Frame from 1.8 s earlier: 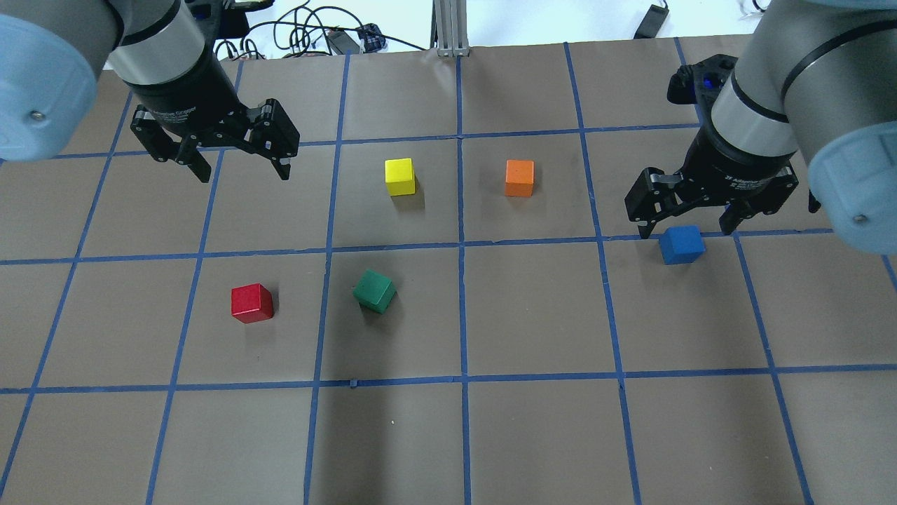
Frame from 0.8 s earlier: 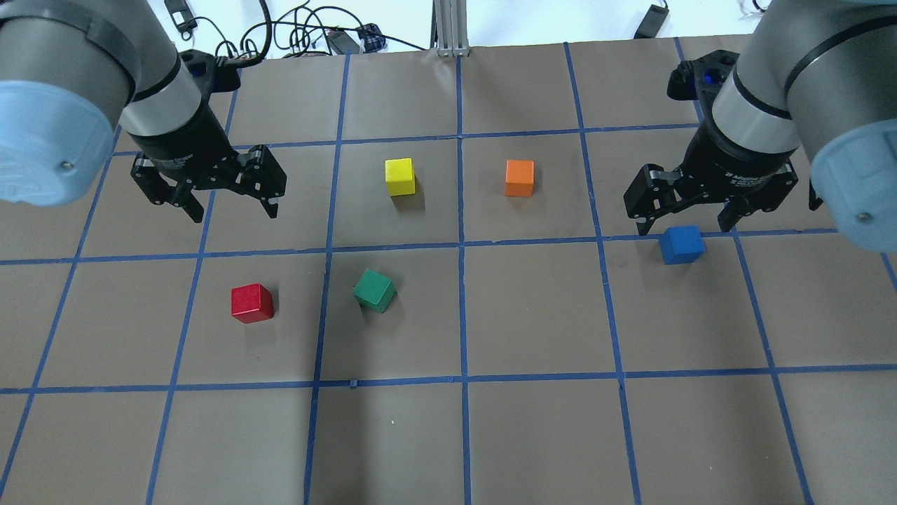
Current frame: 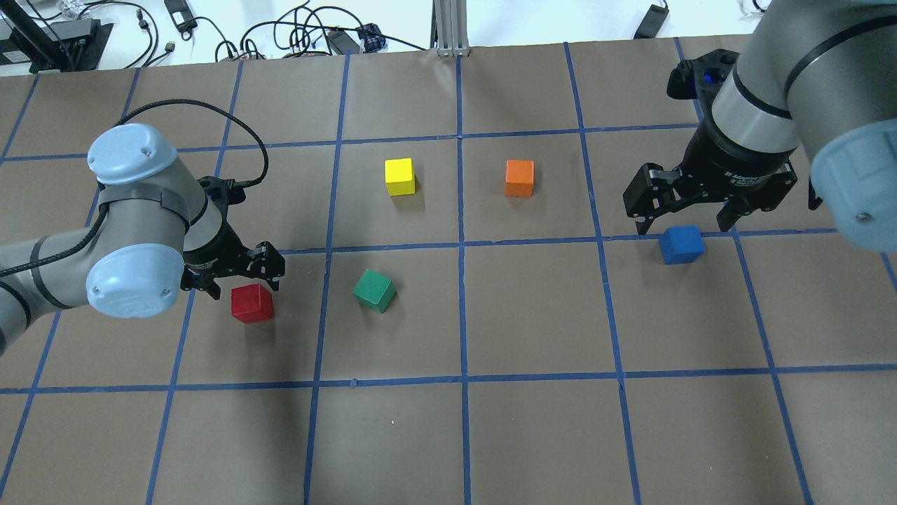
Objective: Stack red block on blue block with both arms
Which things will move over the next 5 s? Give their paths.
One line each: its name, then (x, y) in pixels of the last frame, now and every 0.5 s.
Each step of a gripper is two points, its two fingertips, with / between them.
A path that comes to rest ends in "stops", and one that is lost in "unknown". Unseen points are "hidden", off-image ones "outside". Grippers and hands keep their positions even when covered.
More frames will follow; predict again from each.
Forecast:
red block: (252, 303) (250, 304) (240, 307) (247, 292) (292, 244) (381, 208) (438, 224) (455, 233) (462, 240) stops
robot's left gripper: (221, 295)/(274, 287) (218, 295)/(266, 290) (225, 303)/(258, 300) (235, 290)/(264, 287) (280, 238)/(309, 238) (366, 201)/(396, 200) (426, 218)/(455, 218) (448, 234)/(476, 235) (437, 206)/(486, 206) (359, 179)/(415, 182) (236, 181)/(304, 186)
robot's right gripper: (642, 228)/(717, 225) (642, 229)/(717, 227) (642, 231)/(717, 228) (643, 231)/(718, 229) (643, 230)/(718, 227) (645, 228)/(720, 225) (647, 226)/(723, 223) (649, 225)/(724, 222) (645, 223)/(720, 221) (643, 214)/(716, 212) (627, 220)/(694, 218)

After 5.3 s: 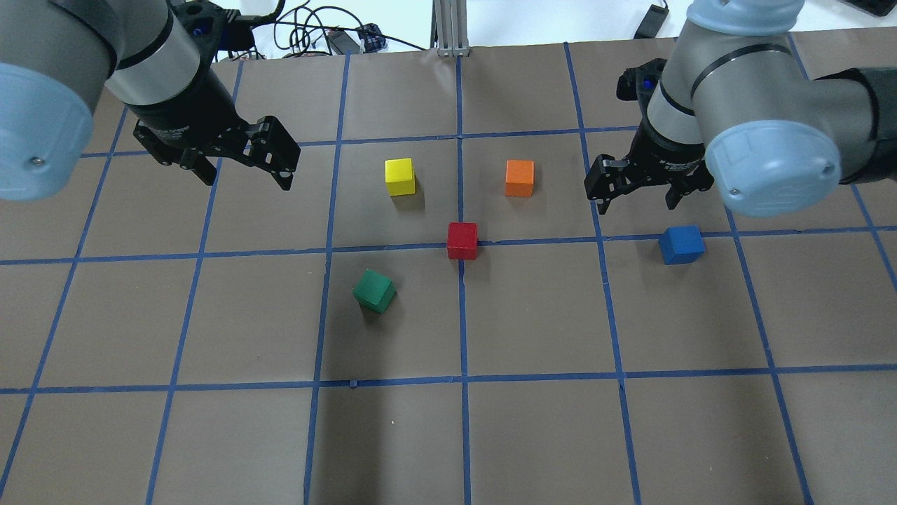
red block: (462, 240) (462, 240) (462, 240) (462, 240) (462, 240) (462, 241) (461, 243) (469, 233) (536, 207) (619, 207) (683, 217)
robot's left gripper: (217, 181)/(287, 184) (222, 194)/(290, 197) (222, 201)/(290, 205) (222, 208)/(291, 211) stops
robot's right gripper: (604, 209)/(667, 205) (561, 219)/(619, 212) (504, 223)/(560, 220) (461, 215)/(513, 218) (447, 229)/(497, 235) (440, 236)/(489, 243) (449, 245)/(479, 250) (457, 235)/(486, 240) (522, 206)/(555, 212) (600, 212)/(635, 212) (671, 223)/(705, 220)

